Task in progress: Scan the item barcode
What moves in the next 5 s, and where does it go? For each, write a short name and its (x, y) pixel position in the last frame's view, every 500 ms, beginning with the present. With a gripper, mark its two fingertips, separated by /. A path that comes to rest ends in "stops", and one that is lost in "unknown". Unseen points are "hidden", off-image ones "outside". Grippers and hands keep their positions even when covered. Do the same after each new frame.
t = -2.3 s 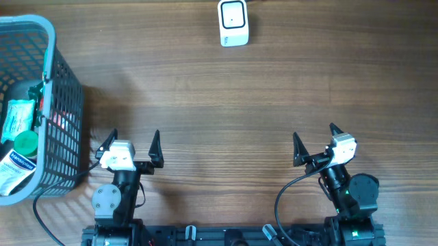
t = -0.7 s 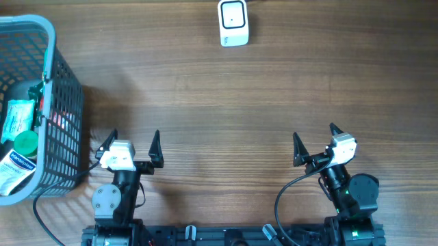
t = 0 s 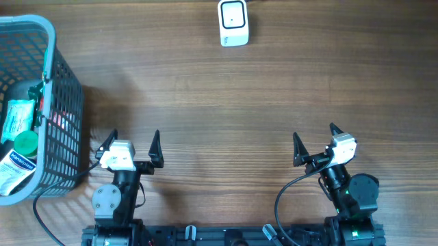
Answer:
robot's left gripper: (118, 130)/(155, 131) (118, 130)/(155, 131) (120, 130)/(155, 131) (122, 128)/(157, 128) (121, 117)/(156, 115) (127, 126)/(161, 124) (120, 105)/(156, 103) (125, 98)/(160, 97) (90, 71)/(128, 59) outside/(3, 65) (25, 153)/(26, 115)

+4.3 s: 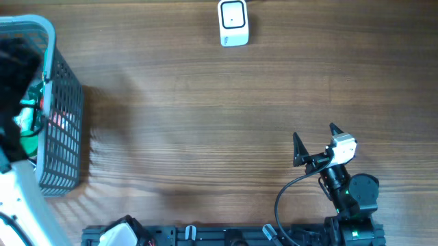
small jar with green lid: (27, 144) (27, 144) (27, 144) hidden hidden hidden (27, 148) (15, 119) (45, 91) (211, 81) (251, 119)
robot's left gripper: outside/(18, 45) (10, 140)/(12, 98) (26, 167)/(25, 133) (24, 165)/(22, 132) (38, 174)/(38, 143) (48, 178)/(41, 150) (58, 182)/(51, 156) (41, 169)/(39, 144) (13, 92)/(7, 54) (204, 79)/(233, 65) (237, 114)/(263, 110)

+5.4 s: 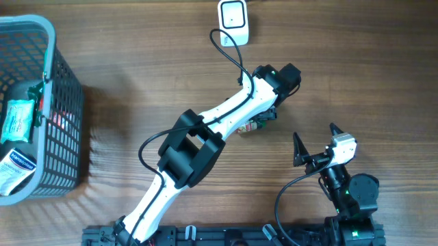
small jar with green lid: (250, 124) (243, 120) stops
green 3M gloves packet: (40, 90) hidden (40, 90) (40, 89) (31, 81) (24, 65) (69, 56) (173, 94) (201, 96) (205, 93) (201, 90)
robot's left gripper: (231, 115)/(260, 114) (115, 31)/(160, 3) outside (55, 126)/(48, 92) (71, 103)/(67, 84) (4, 69)/(4, 69) (111, 73)/(111, 73) (171, 107)/(171, 107) (208, 114)/(213, 111) (207, 94)/(207, 94) (207, 89)/(207, 89)

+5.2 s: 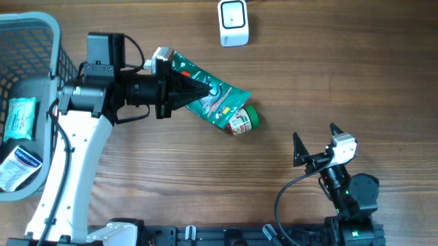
robot's left gripper: (208, 89)/(208, 89) (207, 89)/(207, 89) (150, 60)/(150, 60) outside outside (17, 167)/(14, 134) (19, 168)/(14, 138) (29, 172)/(28, 159) (4, 159)/(2, 153) (21, 170)/(15, 136) (42, 168)/(43, 163)

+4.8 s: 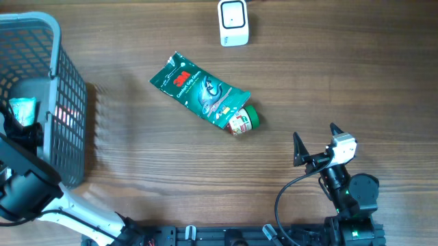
white Hansaplast packet: hidden hidden (36, 128) (46, 130) (49, 133) (50, 130) (64, 123) (129, 101) (174, 109) (206, 138) (206, 138)
robot's left gripper: (42, 176)/(43, 147) (43, 168)/(43, 168) (33, 118)/(33, 118) (25, 115)/(28, 79) (40, 143)/(51, 111) (49, 142)/(62, 112) (45, 125)/(49, 115) (69, 80)/(74, 71) (193, 111)/(200, 107) (171, 98)/(203, 81) outside

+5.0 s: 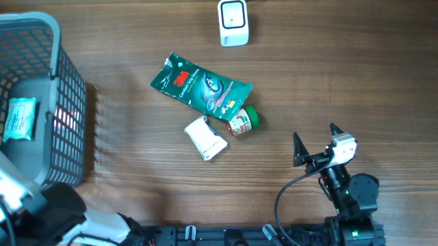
small red and white pack: (65, 118) (65, 118) (56, 124) (96, 72) (177, 135) (175, 142) stops
light teal wipes pack: (20, 119) hidden hidden hidden (20, 119) (20, 119) (20, 119) (20, 119) (20, 119) (4, 53) (199, 129)
robot's left gripper: outside (55, 137)/(64, 107) (53, 127)/(57, 117) (87, 69)/(96, 56) (168, 131)/(177, 122) (126, 78)/(155, 46) outside (23, 142)/(17, 109) (25, 127)/(24, 125) outside (187, 135)/(187, 135)

